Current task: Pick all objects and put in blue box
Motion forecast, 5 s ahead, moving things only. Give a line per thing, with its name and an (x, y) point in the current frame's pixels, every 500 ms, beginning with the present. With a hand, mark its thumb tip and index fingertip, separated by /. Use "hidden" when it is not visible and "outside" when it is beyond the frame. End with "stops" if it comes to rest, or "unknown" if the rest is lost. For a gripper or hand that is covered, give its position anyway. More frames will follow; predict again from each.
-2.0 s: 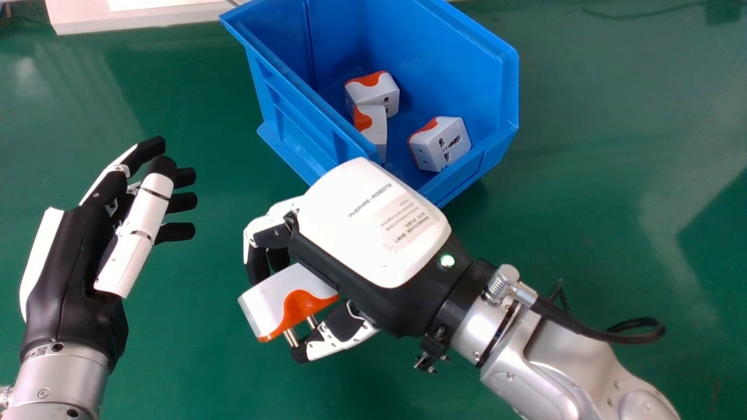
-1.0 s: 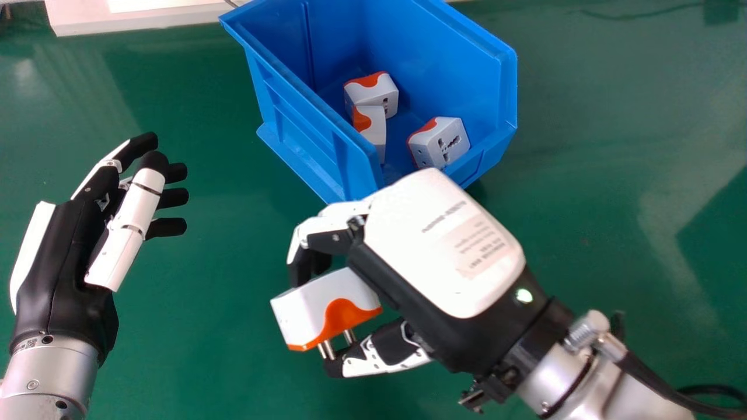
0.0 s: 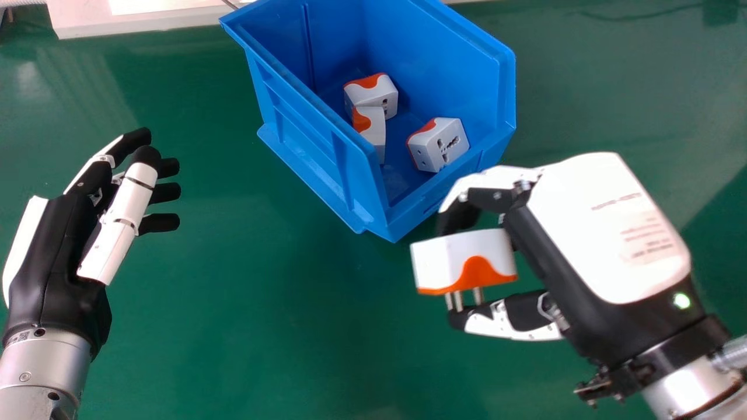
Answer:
white and orange plug adapter: (463, 262) (464, 213) (464, 164) (450, 116) (418, 91) (396, 92) (384, 96) (394, 114) (405, 108) stops
left robot hand: (148, 153)/(145, 134) (148, 155)/(145, 137) (148, 157)/(146, 140) (150, 161)/(147, 143) (152, 164)/(149, 146) (154, 165)/(151, 147) (155, 169)/(153, 150) (155, 170)/(154, 152) (155, 167)/(155, 148) (157, 166)/(157, 148) (151, 166)/(150, 148)
right robot hand: (454, 318)/(447, 234) (455, 265)/(448, 187) (457, 212)/(450, 139) (445, 161)/(437, 94) (420, 134)/(408, 68) (403, 134)/(387, 70) (392, 138)/(376, 73) (406, 145)/(386, 89) (404, 129)/(370, 18) (399, 119)/(381, 1) (422, 156)/(443, 0)

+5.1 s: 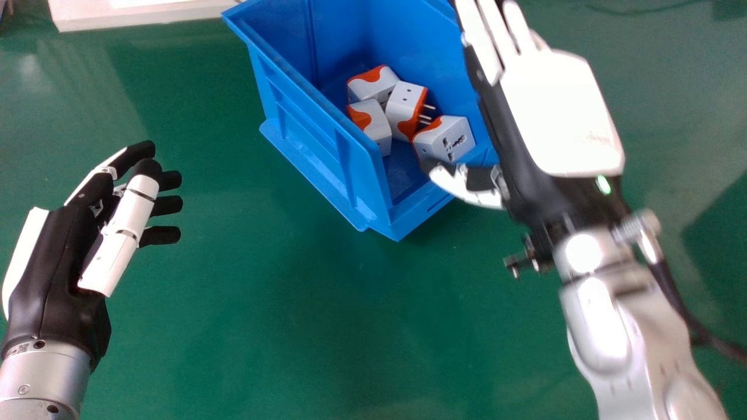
left robot hand: (149, 166)/(148, 148) (143, 170)/(143, 150) (136, 175)/(138, 152) (135, 179)/(138, 154) (131, 181)/(136, 155) (131, 180)/(136, 154) (132, 179)/(137, 153) (133, 178)/(138, 152) (137, 175)/(141, 149) (142, 175)/(142, 147) (138, 170)/(124, 138)
right robot hand: (428, 166)/(458, 0) (473, 205)/(527, 86) (519, 245)/(597, 172) (590, 231)/(619, 181) (624, 222)/(624, 183) (643, 218)/(634, 176) (658, 215)/(644, 168) (664, 211)/(648, 163) (658, 207)/(643, 160) stops

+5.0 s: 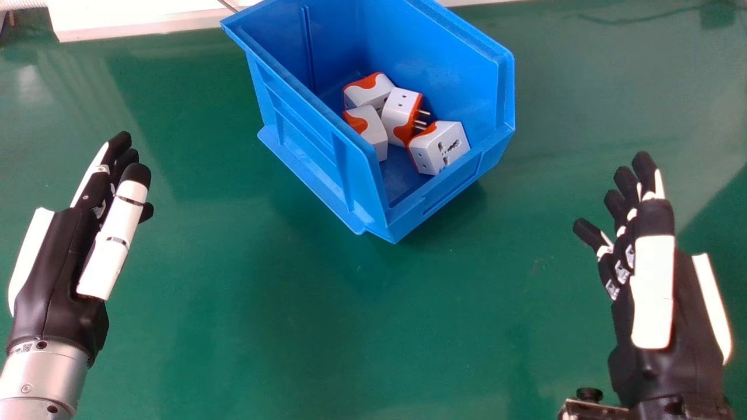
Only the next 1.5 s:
left robot hand: (138, 170)/(124, 138) (140, 174)/(125, 140) (129, 191)/(118, 156) (104, 205)/(104, 170)
right robot hand: (656, 207)/(642, 157) (645, 217)/(634, 168) (641, 227)/(627, 180) (640, 242)/(625, 186)

